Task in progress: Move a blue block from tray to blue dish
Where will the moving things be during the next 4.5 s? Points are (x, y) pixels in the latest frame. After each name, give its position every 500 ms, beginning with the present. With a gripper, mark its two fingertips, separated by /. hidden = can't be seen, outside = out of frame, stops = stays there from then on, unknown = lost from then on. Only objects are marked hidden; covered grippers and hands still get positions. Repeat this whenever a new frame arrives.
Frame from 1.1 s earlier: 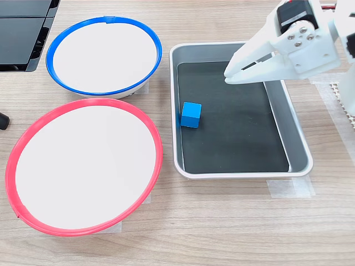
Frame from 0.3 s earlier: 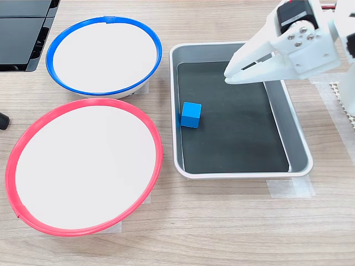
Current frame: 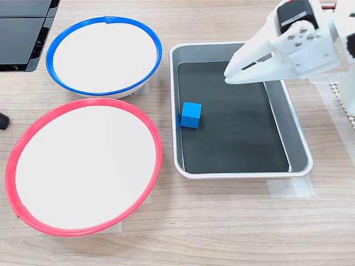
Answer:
blue block: (191, 115) (191, 115) (191, 115) (191, 115) (192, 107) (197, 66) (132, 73) (92, 75) (93, 72) (93, 72)
white robot gripper: (225, 75)/(226, 81) (224, 85)/(225, 91) (217, 68)/(216, 73) (199, 99)/(195, 121) (195, 100)/(192, 120) (199, 59)/(196, 77) (138, 48)/(135, 65) (125, 46)/(123, 59) (182, 59)/(183, 65) (225, 84)/(226, 90)

